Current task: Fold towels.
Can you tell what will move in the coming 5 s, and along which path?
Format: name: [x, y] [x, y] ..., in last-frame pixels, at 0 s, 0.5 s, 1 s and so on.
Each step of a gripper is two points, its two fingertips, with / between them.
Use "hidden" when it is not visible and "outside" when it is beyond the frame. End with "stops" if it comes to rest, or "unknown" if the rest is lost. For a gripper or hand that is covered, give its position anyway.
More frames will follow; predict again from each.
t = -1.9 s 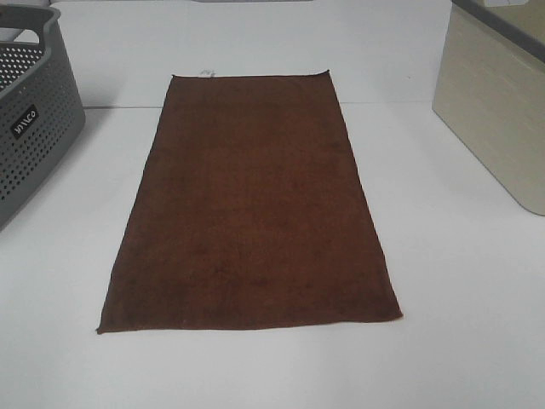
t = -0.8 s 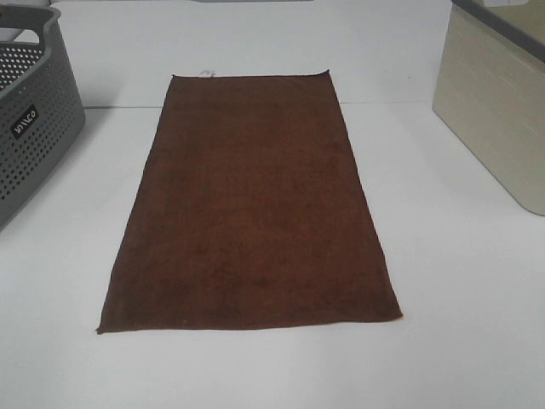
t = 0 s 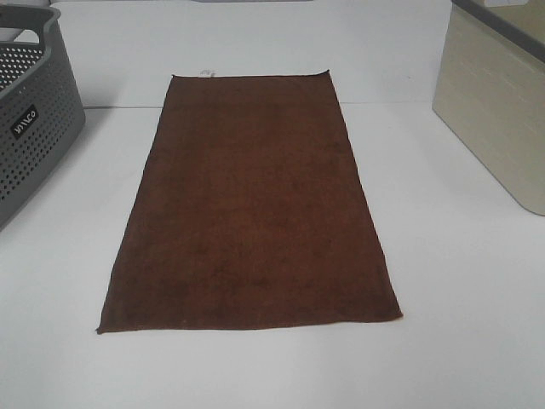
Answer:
left gripper: outside outside outside outside outside outside [43, 225]/[11, 253] [120, 260]/[85, 284] [124, 269]/[89, 289] [129, 275]/[96, 294] [172, 272]/[145, 290]
right gripper: outside outside outside outside outside outside [480, 249]/[536, 279] [412, 237]/[468, 265] [377, 251]/[428, 275] [357, 264]/[407, 285] [353, 271]/[386, 289]

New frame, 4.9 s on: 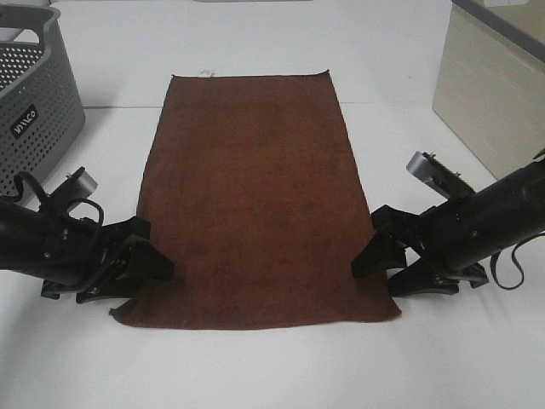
brown towel: [253, 209] [255, 207] [255, 213] [255, 257] [252, 223] [251, 190] [250, 162] [250, 140] [251, 141] [251, 147] [251, 153]
left gripper: [173, 270]/[143, 289] [163, 288]/[157, 294] [140, 296]/[137, 302] [117, 361]/[113, 368] [137, 284]/[133, 291] [170, 172]/[166, 178] [179, 101]/[175, 106] [178, 76]/[173, 81] [181, 78]/[167, 89] [185, 86]/[160, 104] [190, 95]/[153, 118]
right gripper: [353, 269]/[389, 288] [357, 285]/[364, 292] [379, 298]/[384, 304] [399, 352]/[404, 360] [388, 283]/[393, 291] [355, 174]/[360, 179] [338, 99]/[343, 103] [338, 78]/[344, 82] [333, 82]/[350, 89] [326, 91]/[358, 102] [319, 100]/[366, 115]

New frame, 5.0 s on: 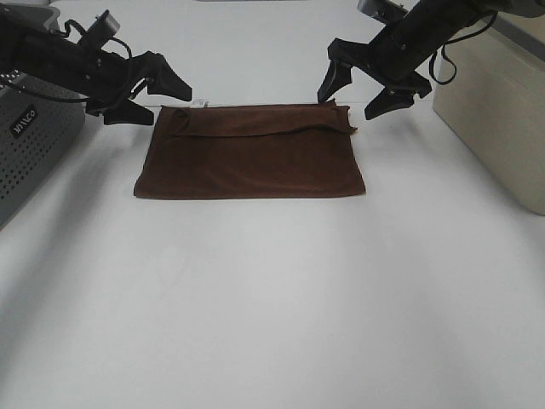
brown towel: [251, 153] [251, 153] [251, 153] [252, 153] [254, 153] [255, 155] [251, 176] [248, 230] [249, 224] [244, 206] [241, 202]
left gripper: [190, 95]/[153, 118] [182, 112]/[141, 137] [174, 128]/[129, 156] [171, 145]/[127, 172] [176, 163]/[156, 176] [173, 176]/[168, 180] [151, 201]/[145, 205] [127, 270]/[121, 274] [131, 234]/[125, 238] [139, 190]/[133, 194] [154, 176]/[118, 186]
right gripper: [319, 100]/[366, 115] [324, 119]/[372, 135] [329, 139]/[377, 156] [331, 155]/[377, 171] [330, 166]/[361, 174] [336, 173]/[352, 175] [359, 193]/[364, 194] [382, 260]/[388, 263] [379, 231]/[385, 234] [358, 190]/[364, 193] [336, 179]/[372, 190]

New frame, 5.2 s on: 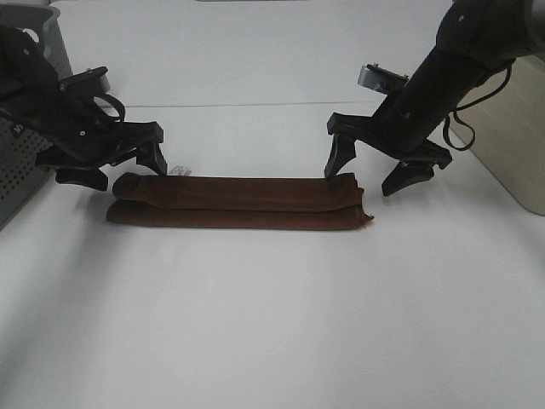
brown towel: [241, 203] [241, 203] [232, 201] [200, 190] [225, 189] [249, 194] [256, 196] [261, 197] stops
left gripper: [164, 172]/[106, 186] [160, 186]/[110, 199] [145, 193]/[134, 198] [114, 140]/[108, 143] [193, 128]/[186, 132] [239, 119]/[224, 128] [221, 78]/[187, 98] [208, 58]/[163, 82] [199, 63]/[152, 83] [173, 68]/[121, 76] [116, 66]/[54, 63]
right gripper: [327, 176]/[385, 192] [328, 176]/[387, 192] [328, 176]/[387, 190] [331, 161]/[392, 177] [339, 128]/[403, 145] [320, 113]/[380, 137] [271, 103]/[319, 142] [247, 122]/[289, 164] [258, 169]/[303, 199] [309, 158]/[368, 173] [370, 121]/[445, 130]

